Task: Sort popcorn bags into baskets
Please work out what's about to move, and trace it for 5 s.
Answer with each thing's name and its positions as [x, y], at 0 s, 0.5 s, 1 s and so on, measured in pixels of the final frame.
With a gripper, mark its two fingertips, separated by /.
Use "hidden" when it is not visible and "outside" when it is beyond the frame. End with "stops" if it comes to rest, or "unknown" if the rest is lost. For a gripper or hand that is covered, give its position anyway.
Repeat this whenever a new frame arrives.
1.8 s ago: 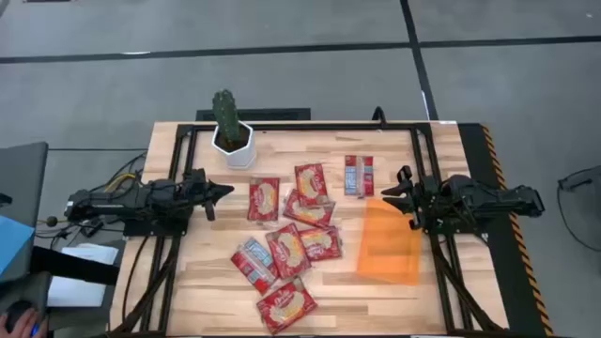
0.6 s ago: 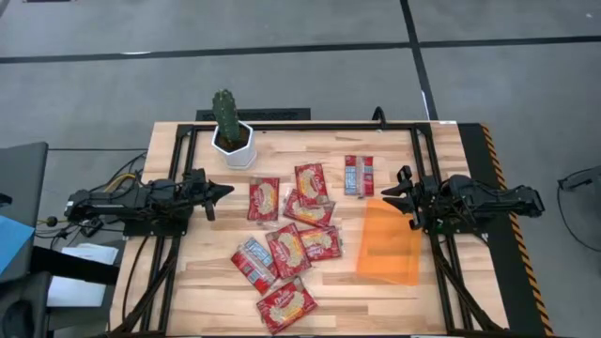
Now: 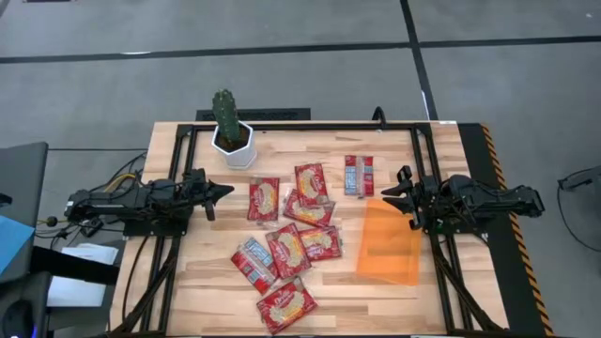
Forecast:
robot's left gripper: [234, 188]/[234, 188] [234, 183]/[234, 183] [218, 159]/[218, 159] [215, 155]/[215, 154] [214, 145]/[209, 144] [261, 151]/[267, 156] [286, 179]/[294, 179] [291, 189]/[300, 187] [293, 182]/[302, 180] [291, 182]/[300, 180] [302, 184]/[308, 182]
robot's right gripper: [383, 199]/[382, 192] [387, 188]/[384, 183] [402, 171]/[398, 167] [398, 149]/[401, 145] [385, 149]/[398, 145] [358, 157]/[369, 155] [328, 181]/[337, 177] [325, 181]/[334, 178] [315, 185]/[324, 183] [313, 188]/[317, 187] [320, 172]/[320, 172]

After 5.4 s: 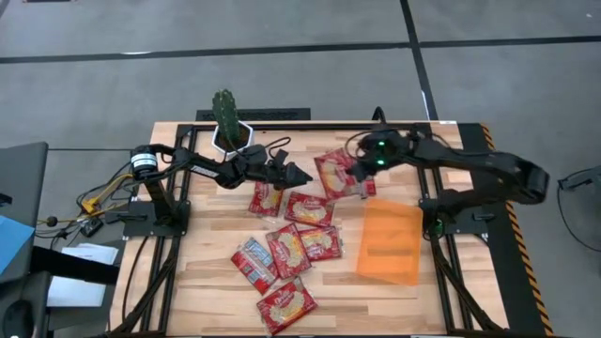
red popcorn bag: [337, 173] [356, 199] [375, 226] [390, 248] [388, 254] [386, 259] stops
red popcorn bag: [268, 194] [268, 194] [268, 194] [268, 194] [268, 194] [268, 194] [268, 194] [268, 194] [273, 193] [279, 190] [282, 189]
robot's left gripper: [309, 181]/[313, 177] [308, 182]/[312, 179] [308, 182]/[312, 179] [308, 182]/[312, 179] [309, 184]/[312, 182] [296, 189]/[300, 191] [254, 191]/[263, 192] [245, 193]/[255, 192] [258, 196]/[268, 195] [267, 199]/[271, 198] [276, 195]/[276, 195]
robot's right gripper: [348, 174]/[348, 174] [400, 212]/[400, 211] [404, 228]/[404, 228] [396, 245]/[396, 243] [394, 251]/[393, 241] [372, 211]/[374, 201] [333, 187]/[337, 177] [309, 184]/[315, 177] stops

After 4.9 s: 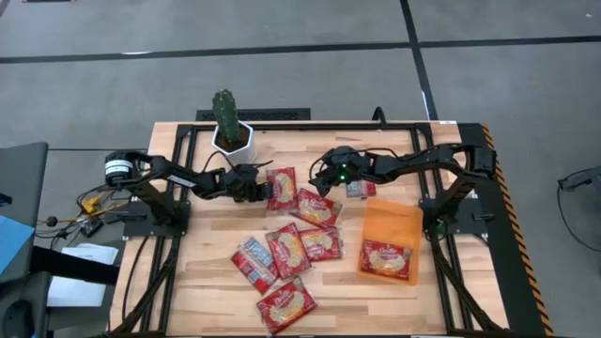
red popcorn bag: [282, 189] [284, 188] [286, 187] [288, 187] [291, 185] [297, 181] [296, 172] stops
robot's left gripper: [275, 196]/[275, 196] [279, 186]/[279, 186] [274, 185]/[274, 185] [269, 189]/[278, 188] [282, 192]/[291, 190] [287, 186]/[287, 186] [290, 171]/[290, 171] [289, 164]/[289, 164] [289, 169]/[291, 170] [281, 161]/[291, 168] [281, 170]/[289, 176]

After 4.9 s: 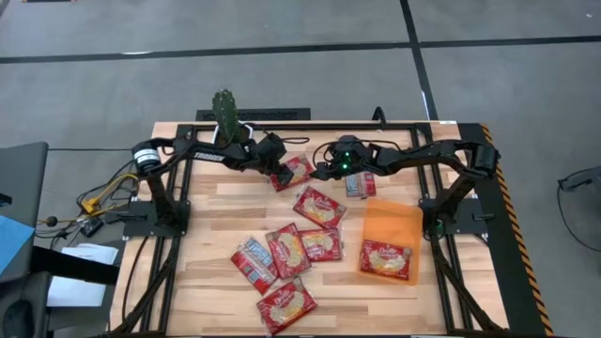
red popcorn bag: [292, 173] [296, 181] [297, 181] [297, 181] [318, 184] [344, 187] [371, 190] [395, 212] [392, 220] [393, 223] [390, 225]
robot's left gripper: [282, 166]/[290, 173] [281, 188]/[284, 190] [283, 189]/[283, 189] [284, 189]/[284, 189] [287, 188]/[287, 188] [285, 181]/[288, 183] [278, 158]/[281, 160] stops
robot's right gripper: [309, 175]/[316, 175] [312, 180]/[321, 179] [316, 173]/[325, 173] [306, 178]/[315, 179] [304, 179]/[307, 180] [312, 167]/[313, 167] [375, 186]/[375, 186] [395, 206]/[395, 204] [390, 215]/[390, 212] [394, 217]/[393, 214] [388, 217]/[387, 207]

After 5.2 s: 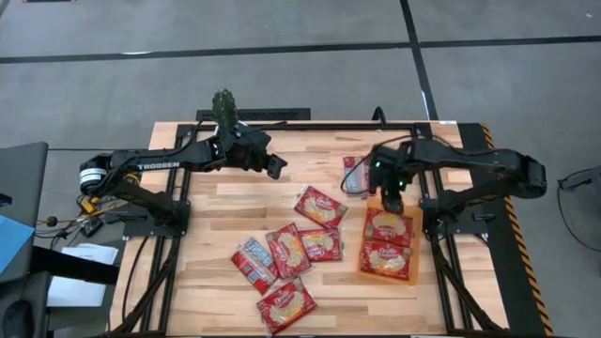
red and blue popcorn bag: [360, 177] [360, 177] [360, 177] [360, 177] [357, 177] [345, 178] [329, 178] [314, 178] stops
red popcorn bag: [320, 207] [320, 207] [320, 207] [320, 207] [320, 207] [318, 210] [316, 214] [313, 217] stops
robot's left gripper: [283, 158]/[288, 161] [319, 161]/[320, 161] [348, 167]/[348, 167] [357, 175]/[357, 175] [349, 183]/[349, 183] [325, 193]/[325, 193] [314, 195]/[314, 195] [311, 184]/[311, 184] [308, 162]/[308, 162] [292, 178]/[296, 178] [295, 184]/[305, 181]
robot's right gripper: [380, 201]/[381, 190] [382, 164]/[386, 160] [394, 156]/[396, 155] [395, 156]/[397, 155] [395, 157]/[397, 156] [393, 165]/[395, 164] [378, 173]/[382, 172] [374, 171]/[380, 169] [361, 170]/[366, 168] [341, 169]/[346, 168] [338, 170]/[343, 169]

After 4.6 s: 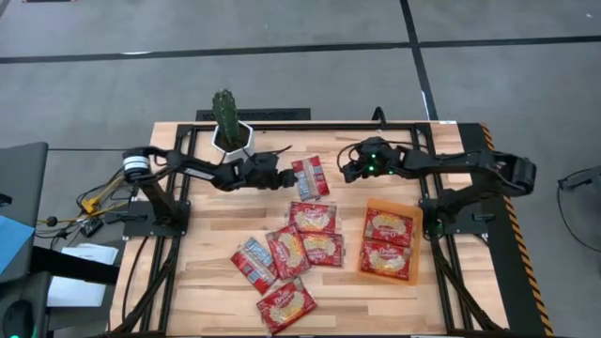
red and blue popcorn bag: [310, 178] [310, 178] [310, 178] [310, 178] [310, 178] [310, 178] [309, 178] [306, 181] [303, 182] [309, 173] [321, 157]
robot's left gripper: [294, 179]/[300, 178] [297, 183]/[306, 180] [297, 181]/[304, 179] [297, 180]/[307, 178] [297, 180]/[307, 177] [296, 181]/[305, 179] [297, 182]/[307, 180] [297, 182]/[307, 181] [302, 182]/[311, 180] [304, 172]/[311, 170] [312, 168]/[316, 167]
robot's right gripper: [338, 170]/[343, 169] [338, 169]/[343, 168] [337, 167]/[342, 166] [325, 175]/[330, 174] [323, 176]/[331, 174] [314, 175]/[322, 173] [310, 179]/[317, 177] [310, 182]/[313, 181] [309, 184]/[309, 184] [309, 175]/[309, 175] [331, 158]/[331, 158]

